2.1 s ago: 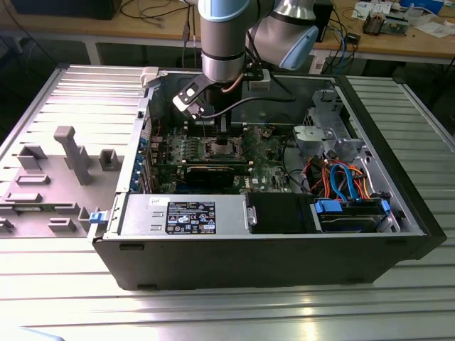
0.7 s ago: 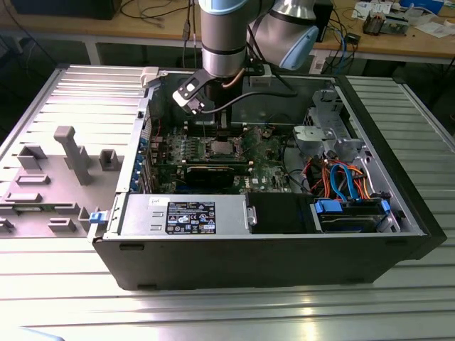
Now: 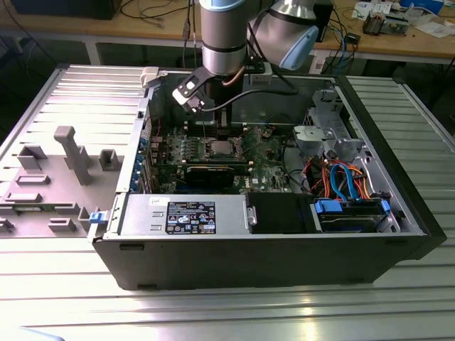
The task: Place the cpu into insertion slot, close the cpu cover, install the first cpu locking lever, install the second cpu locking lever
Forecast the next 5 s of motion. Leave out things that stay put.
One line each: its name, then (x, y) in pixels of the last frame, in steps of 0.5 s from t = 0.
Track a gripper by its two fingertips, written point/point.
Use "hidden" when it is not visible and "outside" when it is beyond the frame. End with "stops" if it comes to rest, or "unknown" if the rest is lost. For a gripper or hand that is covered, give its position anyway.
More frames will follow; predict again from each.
gripper: (222, 139)/(222, 139) (222, 137)/(222, 137) (222, 135)/(222, 135) (222, 134)/(222, 134) (222, 134)/(222, 134) (223, 133)/(223, 133) (223, 131)/(223, 131) (223, 128)/(223, 128) (223, 124)/(223, 124) stops

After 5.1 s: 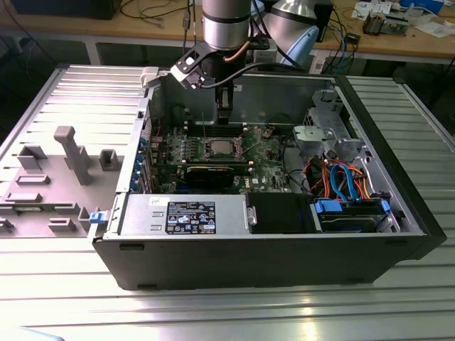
gripper: (223, 123)/(223, 123) (223, 121)/(223, 120) (226, 121)/(226, 120) (229, 121)/(229, 121) (230, 118)/(230, 118) (230, 118)/(230, 118) (234, 118)/(234, 118) (235, 118)/(235, 117) (235, 118)/(235, 117) (241, 118)/(241, 118) (243, 118)/(243, 118)

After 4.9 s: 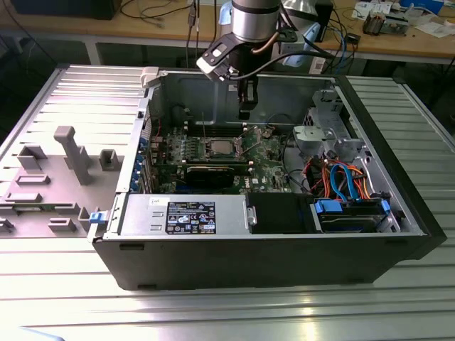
gripper: (243, 118)/(243, 118) (244, 118)/(244, 118) (244, 119)/(244, 118) (244, 119)/(244, 119) (244, 120)/(244, 120) (244, 120)/(244, 120) (246, 120)/(246, 120) (248, 120)/(248, 120) (249, 120)/(249, 120) stops

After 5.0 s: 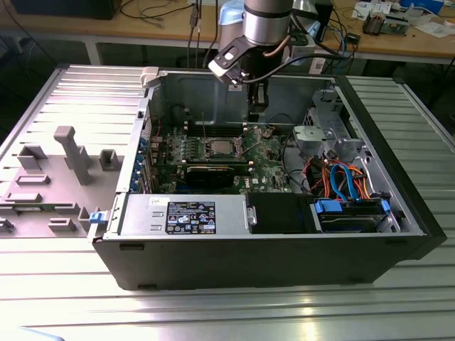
gripper: (252, 120)/(252, 120) (253, 120)/(253, 120) (253, 120)/(253, 120) (254, 120)/(254, 120) (255, 120)/(255, 120) (256, 120)/(256, 120) (258, 124)/(257, 123) (267, 125)/(267, 125) (268, 129)/(268, 128) (268, 133)/(268, 133) (266, 133)/(266, 133)

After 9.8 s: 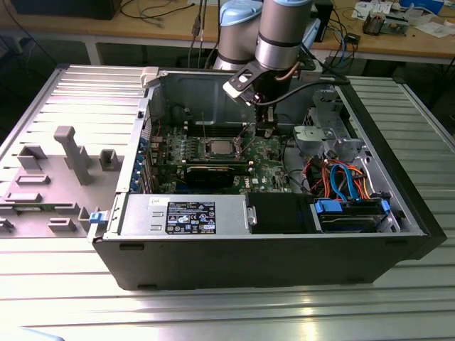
gripper: (259, 135)/(259, 134) (258, 135)/(258, 135) (258, 135)/(258, 135) (256, 135)/(256, 135) (255, 135)/(255, 135) (254, 135)/(254, 135) (253, 135)/(253, 135) (252, 135)/(252, 135) (251, 135)/(251, 135) stops

